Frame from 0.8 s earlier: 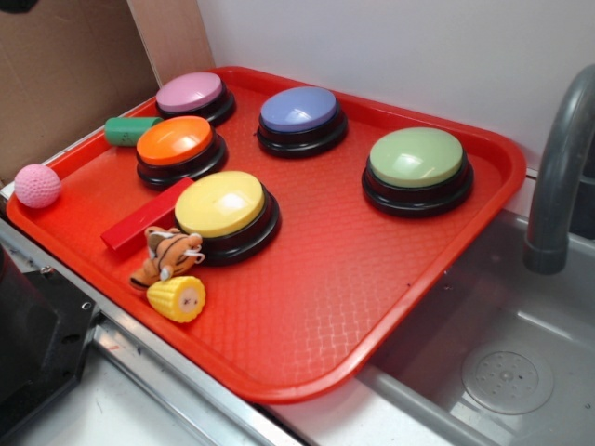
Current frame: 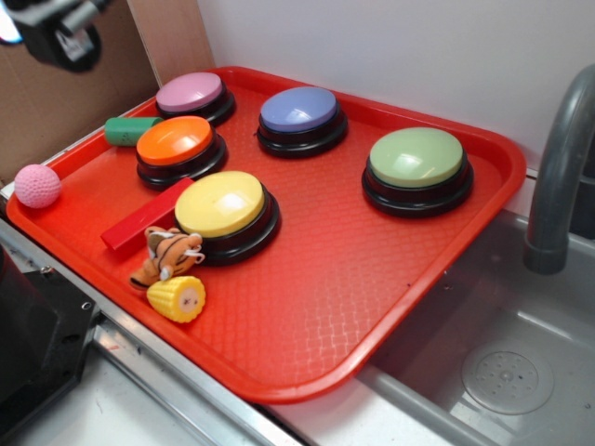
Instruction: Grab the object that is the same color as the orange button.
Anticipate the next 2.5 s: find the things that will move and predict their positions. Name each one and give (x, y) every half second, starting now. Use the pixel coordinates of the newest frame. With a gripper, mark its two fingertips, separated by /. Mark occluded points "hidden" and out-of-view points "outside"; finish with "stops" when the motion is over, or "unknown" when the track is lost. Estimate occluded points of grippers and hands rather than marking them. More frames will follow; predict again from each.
orange striped plush fish: (168, 256) (168, 256) (165, 258) (165, 251) (172, 237) (177, 226)
robot's right gripper: (31, 44)/(87, 62) (78, 155)/(152, 162) (132, 232)/(203, 239) (156, 266)/(223, 272) (163, 264)/(216, 270) (205, 196)/(255, 204)

